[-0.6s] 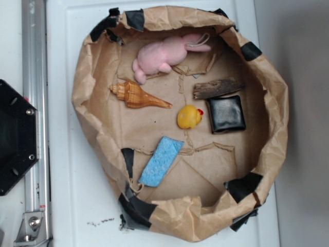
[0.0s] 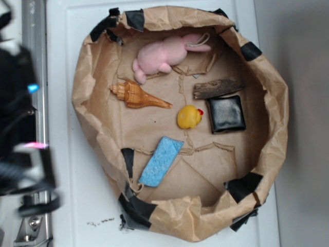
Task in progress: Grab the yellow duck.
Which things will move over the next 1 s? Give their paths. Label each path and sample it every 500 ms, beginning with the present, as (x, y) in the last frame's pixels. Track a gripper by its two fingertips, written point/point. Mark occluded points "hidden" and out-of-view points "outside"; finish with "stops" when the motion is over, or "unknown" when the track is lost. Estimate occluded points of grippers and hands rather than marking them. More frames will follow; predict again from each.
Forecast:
black robot gripper: (25, 64)/(25, 129) (145, 66)/(149, 112) (205, 89)/(204, 126)

